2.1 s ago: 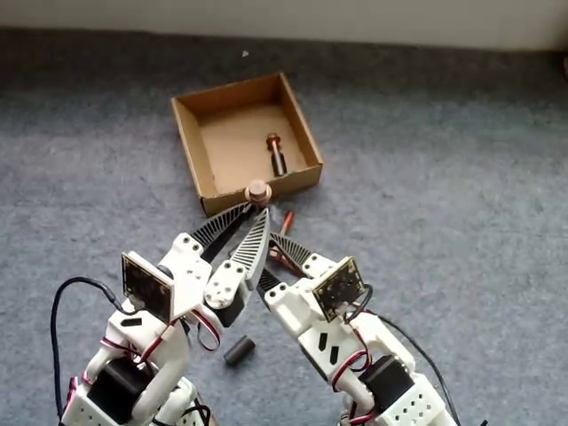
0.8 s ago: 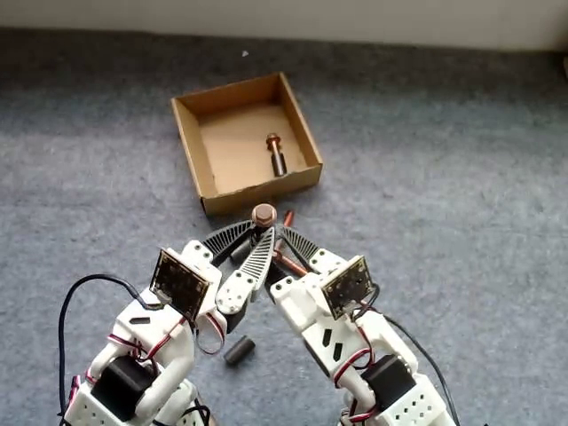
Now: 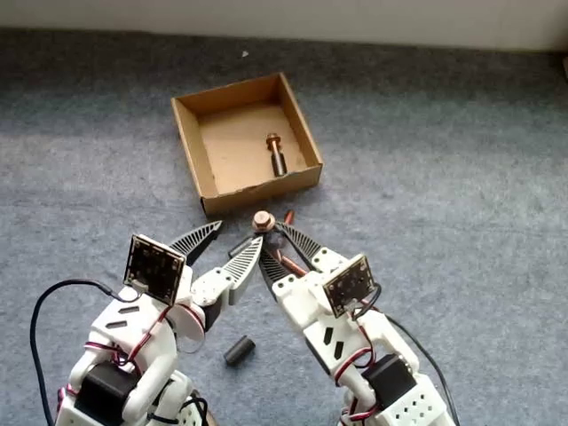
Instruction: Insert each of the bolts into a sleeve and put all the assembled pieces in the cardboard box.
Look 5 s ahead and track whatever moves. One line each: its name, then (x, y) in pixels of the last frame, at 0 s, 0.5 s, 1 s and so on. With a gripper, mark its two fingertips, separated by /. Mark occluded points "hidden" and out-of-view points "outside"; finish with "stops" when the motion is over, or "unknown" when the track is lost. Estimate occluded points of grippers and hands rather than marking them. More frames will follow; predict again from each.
copper bolt with black sleeve: (276, 154) (276, 154) (276, 154) (276, 154) hidden hidden (269, 157) (253, 162) (237, 168) (223, 174) (224, 174)
copper bolt: (264, 231) (303, 216) (308, 219) (314, 222) (291, 167) (282, 133) (290, 132) hidden hidden hidden (296, 152)
black sleeve: (265, 234) (303, 218) (308, 221) (314, 225) (291, 169) (282, 135) (290, 133) hidden hidden hidden (298, 161)
left gripper: (222, 221)/(263, 236) (185, 210)/(217, 216) (165, 226)/(188, 229) (145, 241)/(160, 243) stops
right gripper: (258, 239)/(276, 223) (289, 216)/(312, 208) (295, 219)/(318, 211) (300, 222)/(324, 215) (278, 170)/(301, 164) (270, 139)/(292, 133) (278, 140)/(300, 134) (278, 144)/(303, 137) (278, 148)/(305, 140) (257, 195)/(288, 187) (235, 242)/(264, 240)

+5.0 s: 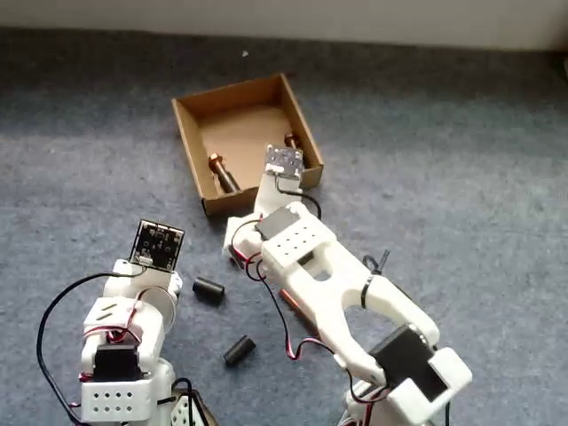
left gripper: (146, 242)/(162, 245) (146, 242)/(162, 245) (146, 242)/(162, 245) (143, 242)/(158, 244) (143, 242)/(158, 244) (138, 238)/(166, 245) (200, 240)/(215, 265) (264, 272)/(266, 302) (283, 289)/(278, 321) (294, 297)/(283, 325) (308, 302)/(294, 324)
right gripper: (235, 242)/(264, 240) (234, 248)/(258, 242) (233, 253)/(252, 245) (247, 239)/(267, 236) (307, 246)/(328, 243) (396, 233)/(415, 240) (426, 231)/(442, 242) (435, 234)/(450, 246) (441, 235)/(456, 248) stops

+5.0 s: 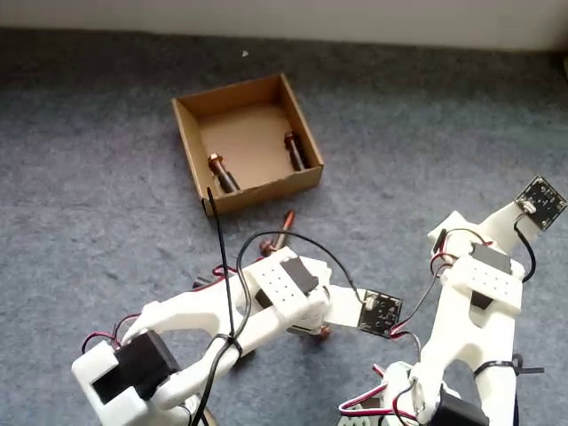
black sleeve: hidden hidden hidden hidden hidden (339, 219) (276, 232) (258, 237) (256, 241) (254, 245) (249, 247)
copper bolt: (304, 314) hidden hidden hidden hidden (213, 211) (213, 196) (239, 203) (244, 203) (248, 203) (242, 205)
left gripper: (308, 302)/(294, 324) (309, 311)/(300, 320) (302, 313)/(294, 324) (279, 293)/(275, 306) (240, 249)/(248, 259) (206, 206)/(221, 210) (205, 191)/(225, 193) (232, 197)/(252, 202) (237, 198)/(256, 203) (241, 199)/(259, 204) (235, 200)/(253, 205)
right gripper: (441, 235)/(456, 248) (441, 235)/(456, 248) (441, 235)/(456, 248) (446, 230)/(461, 244) (405, 217)/(424, 226) (326, 217)/(349, 217) (264, 233)/(285, 223) (248, 241)/(266, 224) (246, 247)/(264, 229) (244, 253)/(262, 234) (239, 253)/(255, 234)

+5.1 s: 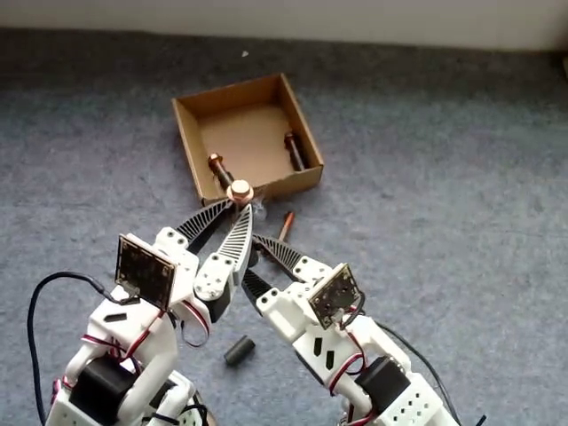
black sleeve: (248, 247) (251, 246) (253, 244) (252, 242) (263, 238) (284, 217) (269, 185) (257, 154) (266, 160) (275, 166) (272, 167)
copper bolt: (240, 205) (247, 201) (251, 209) (250, 233) (264, 235) (284, 214) (269, 183) (256, 151) (265, 153) (273, 155) (270, 156)
left gripper: (233, 200)/(251, 205) (241, 196)/(258, 202) (244, 203)/(261, 210) (237, 224)/(258, 233) (209, 233)/(237, 246) (152, 238)/(180, 244) (139, 239)/(162, 242) (139, 239)/(162, 243) (137, 239)/(162, 244) (135, 240)/(162, 245) (132, 241)/(157, 245)
right gripper: (238, 253)/(254, 234) (242, 253)/(259, 235) (244, 251)/(263, 233) (244, 246)/(264, 229) (254, 240)/(275, 223) (269, 213)/(295, 203) (255, 182)/(279, 174) (246, 158)/(271, 151) (261, 174)/(288, 165) (276, 191)/(306, 180) (252, 254)/(282, 244)

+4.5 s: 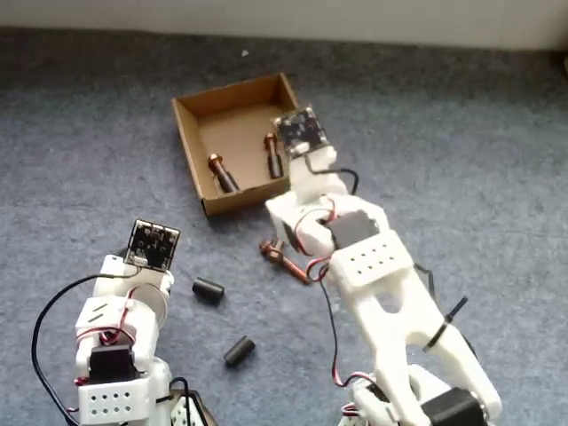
left gripper: (135, 240)/(162, 245) (132, 241)/(157, 245) (128, 242)/(151, 246) stops
right gripper: (276, 191)/(306, 180) (252, 254)/(282, 244) (229, 318)/(258, 308) (221, 348)/(250, 338) (226, 355)/(253, 344) (239, 349)/(257, 342) (259, 319)/(278, 311) (268, 307)/(286, 298) (270, 311)/(288, 302) (275, 309)/(294, 300) (283, 297)/(302, 289)

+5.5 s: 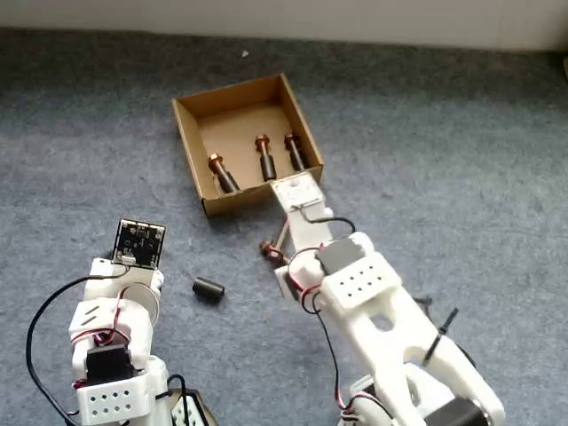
copper bolt: (282, 236) (282, 236) (282, 236) hidden hidden hidden (253, 260) (252, 256) (250, 244) (249, 238) (249, 243)
copper bolt: (286, 262) (286, 262) (269, 269) (244, 281) (244, 281) (245, 282) (245, 282) (244, 283) (233, 276) (221, 268) (224, 271)
left gripper: (127, 242)/(149, 246) (129, 242)/(152, 245) (131, 241)/(153, 245) (136, 243)/(159, 247) (157, 246)/(182, 252) (178, 249)/(205, 256) (200, 255)/(228, 263) (217, 261)/(243, 269) (220, 252)/(240, 262) (217, 241)/(234, 255) (215, 245)/(233, 259)
right gripper: (291, 286)/(311, 279) (318, 266)/(339, 262) (288, 276)/(308, 271) (261, 276)/(281, 270) (289, 259)/(310, 258) (316, 243)/(339, 245) (333, 233)/(356, 238) stops

